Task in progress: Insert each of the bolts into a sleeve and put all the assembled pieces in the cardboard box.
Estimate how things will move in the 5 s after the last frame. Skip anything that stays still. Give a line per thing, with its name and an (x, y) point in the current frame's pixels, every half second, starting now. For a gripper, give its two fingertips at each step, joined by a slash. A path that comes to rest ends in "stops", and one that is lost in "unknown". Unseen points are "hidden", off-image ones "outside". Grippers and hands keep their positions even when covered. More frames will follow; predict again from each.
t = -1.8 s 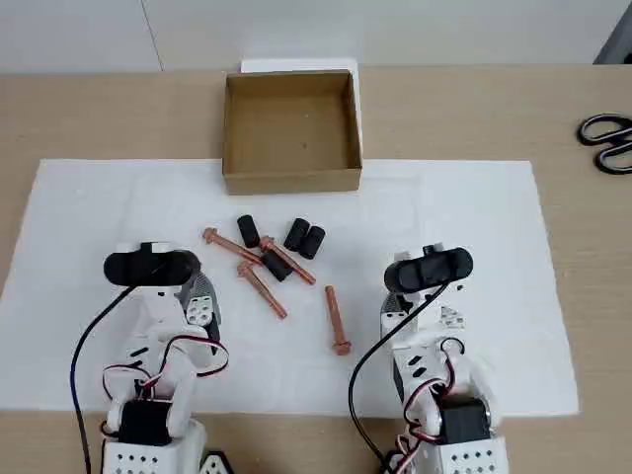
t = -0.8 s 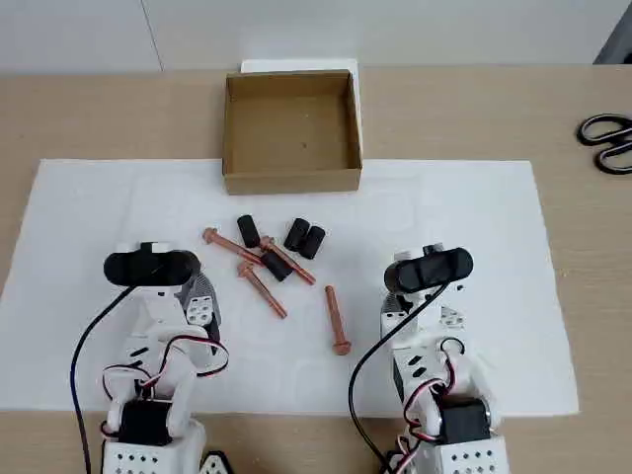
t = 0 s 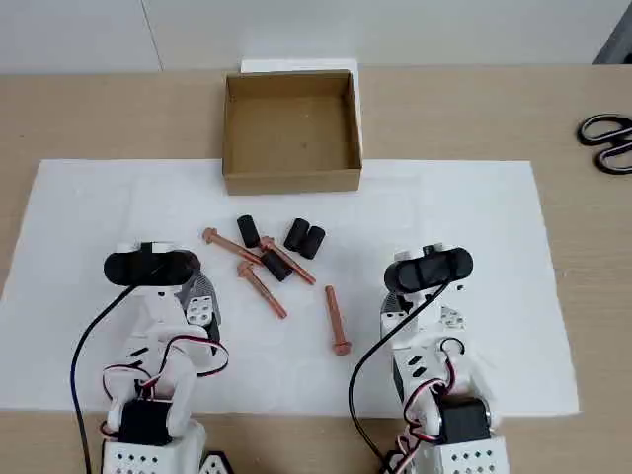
left gripper: (172, 256)/(180, 256) (204, 260)/(212, 261) (169, 261)/(177, 261) (143, 261)/(151, 260) (127, 271)/(135, 270) stops
right gripper: (401, 277)/(409, 276) (400, 277)/(408, 276) (404, 281)/(412, 279) (397, 263)/(406, 262) (357, 236)/(367, 236) (333, 227)/(347, 230) (319, 229)/(341, 236) (306, 232)/(334, 243) (302, 234)/(329, 247) (303, 235)/(329, 247) (315, 236)/(338, 250)

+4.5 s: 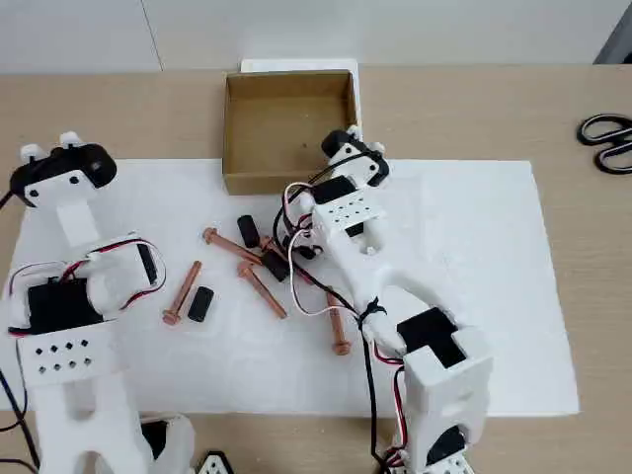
cardboard box: (292, 131) (292, 131) (292, 131) (292, 131) (278, 129) stops
copper bolt: (232, 246) (232, 246) (232, 246) (232, 246) (213, 237) stops
copper bolt: (287, 260) (287, 260) (287, 260) (287, 260) (270, 244) stops
copper bolt: (262, 288) (262, 288) (262, 288) (262, 288) (248, 275) stops
copper bolt: (337, 321) (337, 321) (337, 321) (337, 321) (325, 297) stops
black sleeve: (312, 242) (323, 247) (318, 245) (319, 245) (333, 241) (351, 227) (372, 237) (381, 252) (383, 262) (388, 263) (392, 262)
black sleeve: (296, 234) (296, 234) (294, 234) (293, 232) (271, 216) (274, 218) stops
black sleeve: (249, 231) (249, 231) (249, 231) (249, 231) (228, 220) stops
black sleeve: (276, 265) (276, 265) (276, 265) (276, 265) (261, 249) stops
black sleeve: (200, 304) (200, 304) (200, 304) (200, 304) (190, 295) stops
white paper sheet: (275, 276) (275, 276) (275, 276) (275, 276) (258, 263) stops
left gripper: (122, 272)/(130, 270) (122, 272)/(130, 270) (124, 274)/(132, 272) (133, 281)/(141, 279) (133, 281)/(141, 279) (154, 277)/(162, 277) (174, 268)/(182, 269) (178, 252)/(191, 249) (172, 234)/(193, 223) (180, 228)/(199, 214) (189, 228)/(206, 213)
right gripper: (303, 235)/(329, 247) (315, 236)/(338, 250) (307, 237)/(329, 247) (308, 238)/(330, 247) (322, 233)/(344, 243) (340, 220)/(363, 229) (360, 231)/(383, 238) (369, 249)/(393, 251) (371, 261)/(395, 256) (375, 263)/(399, 256) (379, 261)/(404, 255)

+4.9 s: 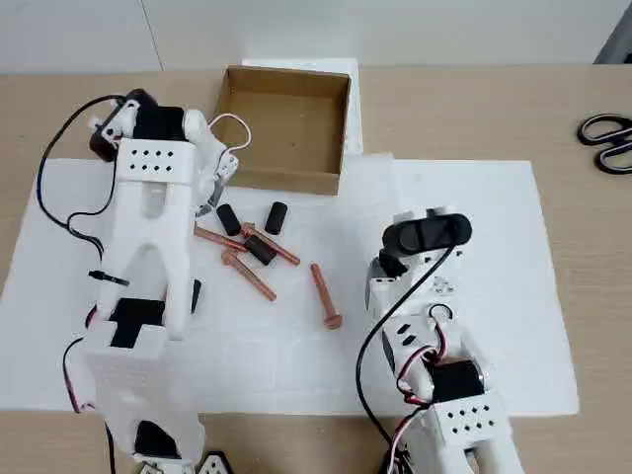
copper bolt: (213, 237) (213, 237) (213, 237) (214, 239) (214, 241) (215, 246) (219, 238) (213, 249) (202, 247) (228, 230) (264, 212)
copper bolt: (248, 275) (248, 275) (248, 275) (248, 275) (248, 275) (241, 285) (231, 301) (233, 298) (234, 296) hidden hidden
black sleeve: (392, 263) (392, 262) (392, 262) (391, 268) (390, 272) (390, 272) (390, 272) (390, 272) (370, 258) (355, 244) (341, 231)
black sleeve: (261, 249) (261, 249) (261, 249) (261, 249) (260, 249) (258, 251) (256, 253) (253, 258) stops
left gripper: (189, 225)/(205, 209) (193, 239)/(209, 226) (195, 240)/(221, 212) (191, 255)/(212, 225) (190, 265)/(206, 231) (194, 260)/(208, 235) (201, 241)/(211, 230) (193, 245)/(204, 234) (184, 241)/(200, 232) (209, 226)/(229, 221) (242, 210)/(266, 208)
right gripper: (379, 262)/(404, 256) (378, 259)/(404, 254) (378, 259)/(404, 254) (378, 265)/(403, 260) (377, 269)/(402, 264) (377, 269)/(402, 264) (377, 269)/(402, 264) (377, 269)/(402, 264) (360, 259)/(383, 250) (343, 245)/(366, 234) (328, 231)/(351, 218)

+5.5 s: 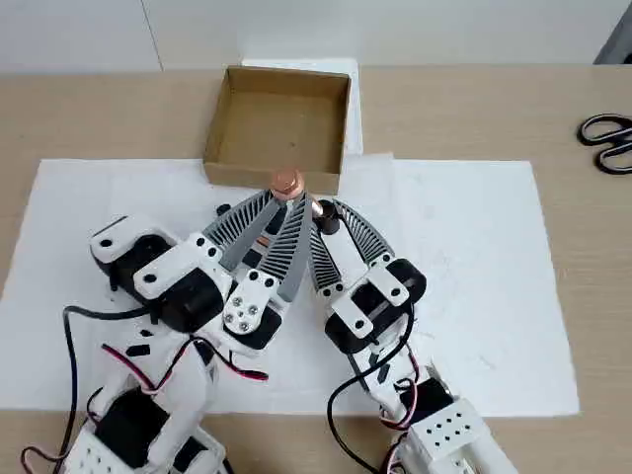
copper bolt: (299, 194) (303, 197) (288, 184) (296, 193) (305, 205) (312, 213) (319, 218) (324, 226) (331, 234) (347, 239) (396, 230)
black sleeve: (328, 217) (330, 216) (332, 224) (323, 236) (326, 238) (327, 237) (327, 233) (328, 232) (334, 236) (349, 242) (396, 236)
left gripper: (275, 194)/(303, 195) (280, 197)/(307, 197) (265, 187)/(294, 185) (273, 193)/(301, 194) (281, 201)/(307, 203) (290, 207)/(319, 213) (298, 212)/(334, 224) (302, 219)/(345, 235) (276, 201)/(320, 218) (236, 180)/(252, 184) (159, 195)/(166, 196)
right gripper: (313, 216)/(336, 202) (317, 216)/(339, 202) (317, 225)/(342, 209) (309, 237)/(332, 220) (312, 240)/(331, 221) (313, 239)/(333, 220) (314, 235)/(337, 218) (314, 234)/(339, 216) (316, 236)/(339, 216) (331, 239)/(355, 222) (379, 228)/(406, 220)

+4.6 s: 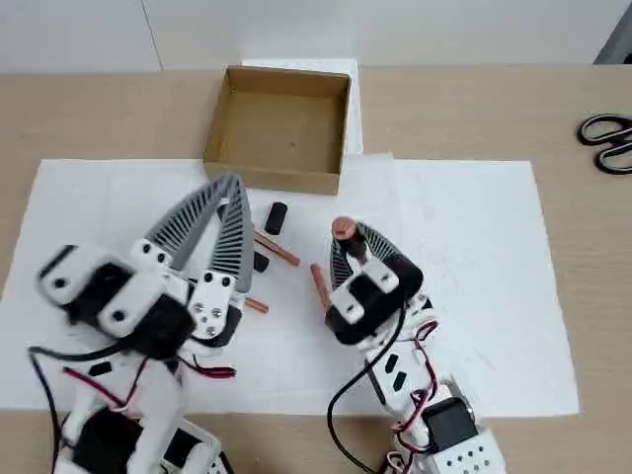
copper bolt: (351, 240) (396, 230) hidden hidden hidden hidden hidden hidden (325, 115) stops
black sleeve: (353, 243) (396, 236) hidden hidden hidden hidden hidden hidden (326, 117) stops
left gripper: (227, 176)/(236, 177) (157, 196)/(164, 197) (147, 205)/(154, 205) (147, 205)/(154, 205) (154, 210)/(161, 210) (154, 210)/(161, 210) (144, 212)/(152, 212) (46, 239)/(55, 237) (54, 251)/(63, 248) stops
right gripper: (335, 239)/(359, 223) (381, 213)/(407, 205) (388, 138)/(413, 129) (304, 61)/(328, 53) (289, 65)/(312, 59) (290, 90)/(313, 84) (290, 106)/(325, 99) (279, 128)/(315, 120) (232, 168)/(264, 160) (219, 191)/(252, 185) (241, 196)/(273, 200)

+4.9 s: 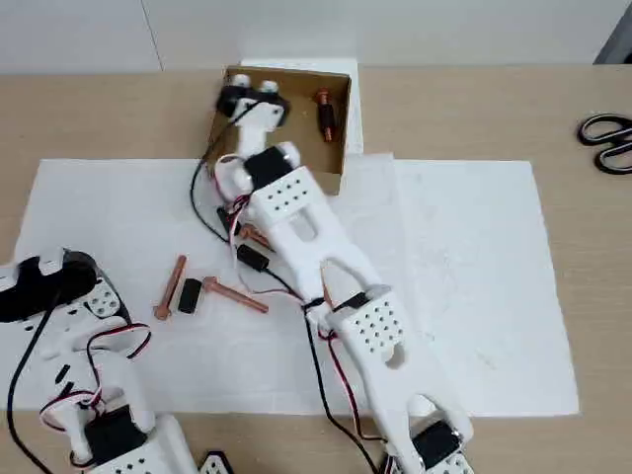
black sleeve: hidden (275, 218) (275, 218) (275, 218) (277, 218) (292, 208) (298, 197) hidden hidden hidden hidden
left gripper: (55, 251)/(64, 249) (55, 251)/(64, 249) (55, 251)/(64, 249) (55, 251)/(64, 249) (56, 251)/(65, 249) (60, 256)/(69, 254) (79, 265)/(88, 262) (99, 264)/(108, 262) (121, 264)/(129, 264) (178, 275)/(183, 280) (229, 285)/(231, 295)
right gripper: (236, 196)/(269, 199) (260, 197)/(292, 206) (260, 203)/(291, 212) (261, 209)/(289, 218) (266, 212)/(289, 218) (281, 201)/(303, 209) (280, 187)/(303, 194) (305, 193)/(329, 199) (389, 219)/(413, 226) (467, 247)/(491, 254) (532, 270)/(556, 278)

